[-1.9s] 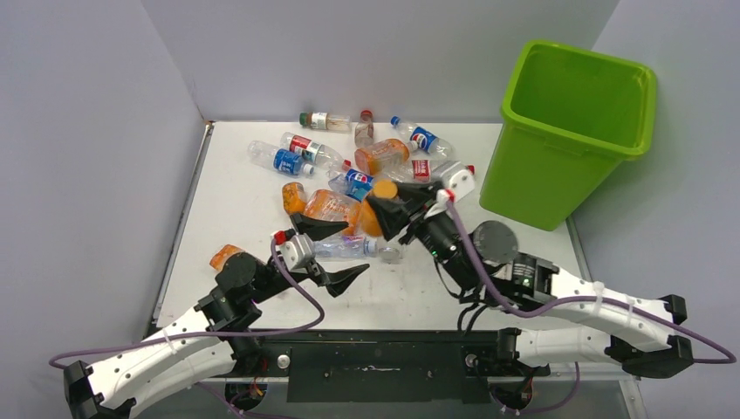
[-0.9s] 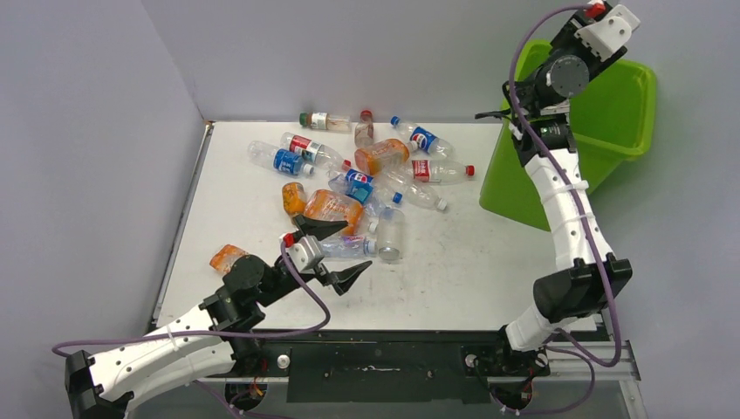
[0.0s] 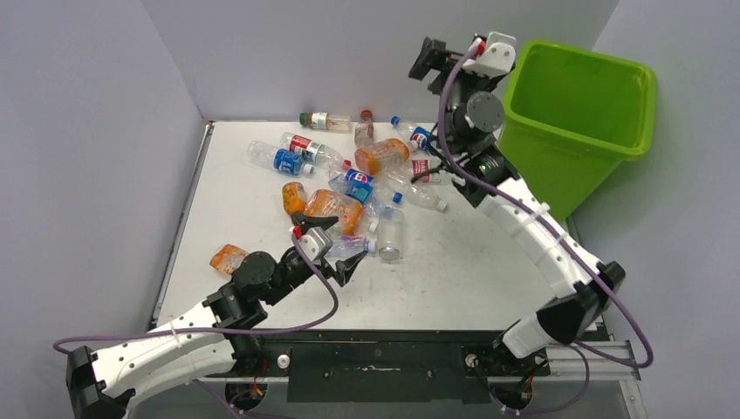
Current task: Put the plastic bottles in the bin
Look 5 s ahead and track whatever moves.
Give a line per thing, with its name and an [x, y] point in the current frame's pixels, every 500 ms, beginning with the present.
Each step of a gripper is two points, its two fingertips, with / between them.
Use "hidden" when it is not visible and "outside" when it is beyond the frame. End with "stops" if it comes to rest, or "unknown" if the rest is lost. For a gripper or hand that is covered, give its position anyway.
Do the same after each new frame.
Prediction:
clear wide bottle with silver lid: [391, 236] [391, 236] [391, 236] [394, 235] [397, 235] [404, 239] [405, 275] [407, 283] [405, 287] [387, 255] [362, 214]
robot's left gripper: [338, 218]/[366, 249] [331, 212]/[362, 237] [327, 207]/[359, 231] [329, 211]/[359, 237] [332, 213]/[362, 239] [353, 247]/[368, 286] [375, 262]/[371, 296] [393, 258]/[383, 287] [394, 261]/[386, 282] [382, 256]/[381, 284] [356, 219]/[372, 243]
robot's right gripper: [431, 38]/[476, 50] [409, 179]/[442, 178] [396, 216]/[421, 221] [383, 233]/[407, 239] [383, 234]/[402, 238] [396, 237]/[415, 234] [399, 286]/[415, 276] [396, 296]/[410, 284] [392, 300]/[406, 288] [390, 240]/[413, 218] [400, 201]/[424, 183]

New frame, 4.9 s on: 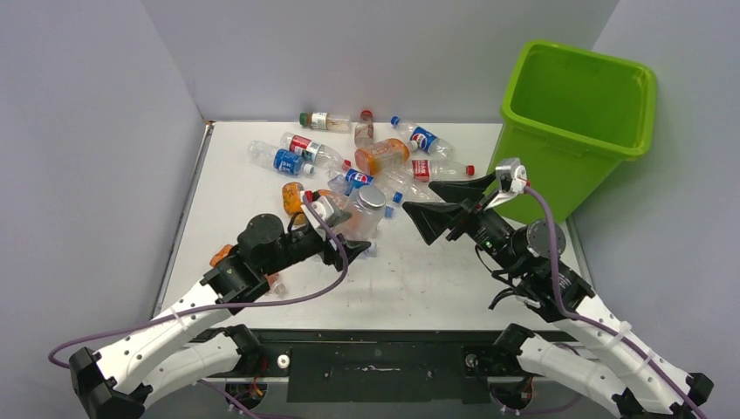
clear wide bottle with silver lid: [362, 213] [361, 220] [361, 221] [368, 227] [423, 166] [497, 105] hidden hidden hidden hidden hidden
robot's left gripper: [353, 217]/[370, 241] [363, 229]/[375, 251] [361, 228]/[374, 250] [356, 227]/[374, 258] [343, 215]/[366, 246] [340, 214]/[365, 244] [341, 214]/[366, 246] [337, 214]/[364, 244] [335, 214]/[362, 245] [334, 213]/[362, 245] [316, 209]/[350, 230]
robot's right gripper: [403, 202]/[427, 182] [366, 199]/[389, 182] [357, 200]/[370, 189] [358, 205]/[371, 195] [413, 138]/[435, 128] [509, 57]/[541, 66] [601, 27]/[630, 50] [586, 25]/[607, 43] [592, 31]/[626, 62] outside/[525, 13] [393, 142]/[431, 138]

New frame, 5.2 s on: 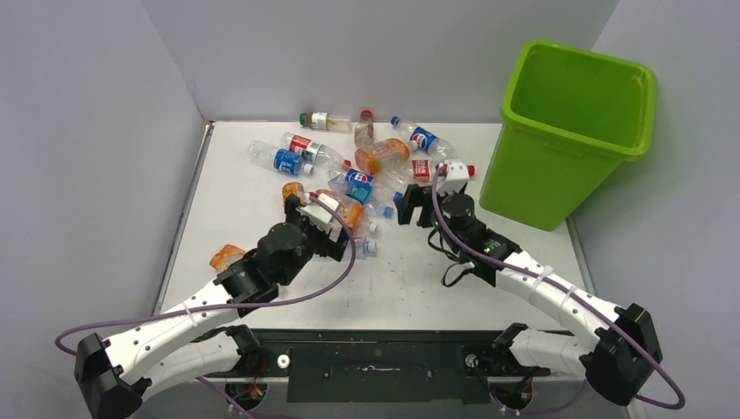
small clear bottle with purple label: [343, 247] [343, 247] [343, 247] [343, 247] [350, 246] [370, 225] [362, 245] [361, 239] [360, 233] stops
robot's left gripper: [315, 207]/[349, 228] [320, 216]/[351, 237] [325, 215]/[355, 238] [325, 214]/[356, 237] [320, 213]/[351, 237] [332, 223]/[355, 260] [350, 235]/[364, 274] [349, 234]/[362, 266] [366, 241]/[374, 258] [375, 238]/[381, 254] [376, 240]/[382, 256]
robot's right gripper: [397, 199]/[430, 195] [379, 245]/[401, 244] [368, 239]/[379, 241] [366, 245]/[372, 246] [376, 243]/[383, 243] [391, 221]/[402, 217] [386, 236]/[395, 229] [363, 250]/[372, 241] [374, 242]/[401, 217] [379, 220]/[402, 197] [358, 222]/[373, 205]

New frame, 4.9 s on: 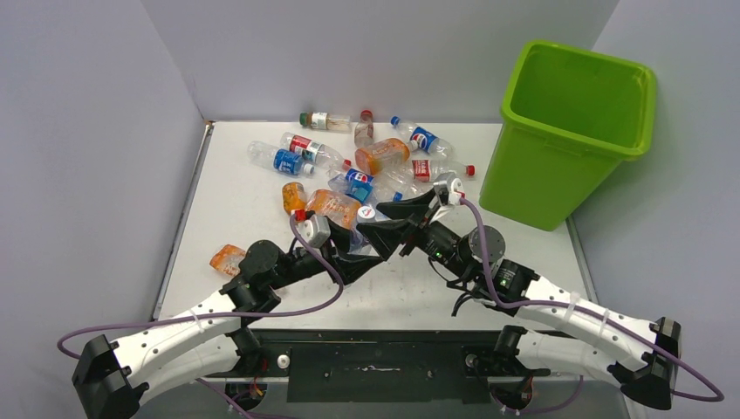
small clear bottle with purple label: [362, 230] [361, 229] [375, 225] [491, 144] hidden hidden hidden hidden hidden hidden hidden
robot's left gripper: [376, 240]/[382, 255] [376, 241]/[382, 256] [370, 233]/[383, 270] [364, 229]/[380, 265] [360, 227]/[376, 265] [359, 233]/[377, 271] [350, 224]/[373, 258] [310, 203]/[346, 221] [313, 205]/[348, 226] [319, 207]/[352, 230] [320, 207]/[353, 231]
robot's right gripper: [358, 223]/[376, 205] [351, 217]/[360, 208] [357, 213]/[367, 203] [531, 92]/[551, 98] [608, 28]/[625, 42] [604, 28]/[617, 41] [514, 9]/[556, 37] [413, 128]/[451, 132] [388, 220]/[410, 221] [376, 229]/[391, 232] [370, 222]/[378, 225]

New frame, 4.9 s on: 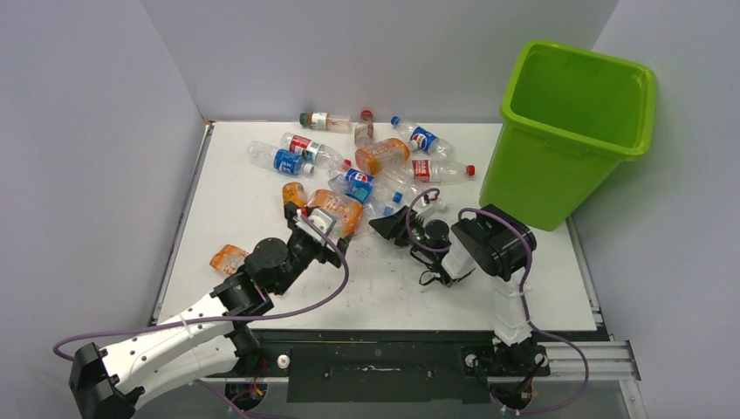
large orange-label bottle with white cap: [336, 213] [340, 214] [344, 214] [364, 229] [384, 245] [390, 238] [393, 238] [393, 236] [394, 234] stops
crushed bottle with light blue label: [360, 194] [360, 194] [360, 194] [356, 199] [353, 204] [345, 202] [339, 199] stops
robot's left gripper: [320, 207]/[353, 231] [320, 207]/[352, 231] [319, 206]/[352, 230] [327, 212]/[355, 244] [355, 232]/[374, 268] [365, 242]/[382, 276] [360, 235]/[379, 268] [362, 226]/[389, 244] [363, 248]/[391, 249] [365, 244]/[389, 241] [361, 229]/[388, 226]
robot's right gripper: [370, 222]/[379, 225] [368, 228]/[373, 229] [374, 229]/[380, 230] [399, 211]/[408, 209] [405, 231]/[407, 229] [397, 240]/[414, 231] [405, 231]/[432, 234] [400, 230]/[422, 236] stops

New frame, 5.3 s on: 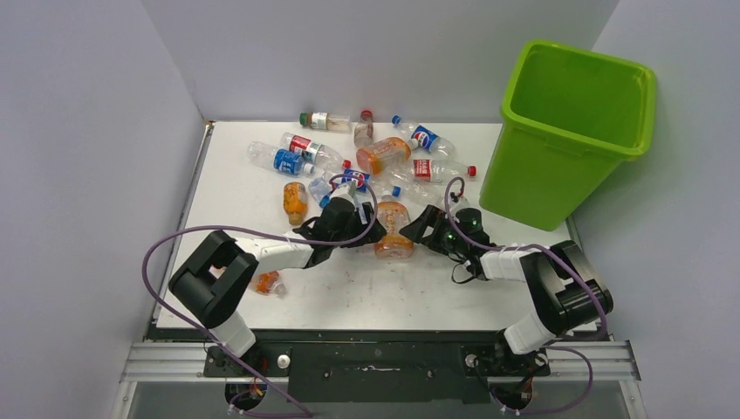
large orange-label bottle with white cap: [393, 229] [391, 229] [390, 217] [391, 200] [393, 186] [380, 194] [367, 206] [370, 216] [377, 228] [379, 233] [380, 236]
robot's left gripper: [362, 236]/[384, 231] [369, 234]/[380, 231] [364, 238]/[377, 233] [343, 209]/[366, 211] [378, 199]/[378, 221] [381, 210]/[379, 237] [378, 213]/[378, 232] [378, 216]/[385, 239] [381, 228]/[388, 251] stops
robot's right gripper: [401, 231]/[421, 239] [395, 227]/[413, 236] [389, 232]/[395, 237] [396, 213]/[400, 211] [403, 202]/[405, 193] [382, 216]/[385, 205] [371, 224]/[382, 202] [388, 221]/[410, 198] [389, 186]/[418, 163] [368, 201]/[385, 187] [373, 198]/[382, 190]

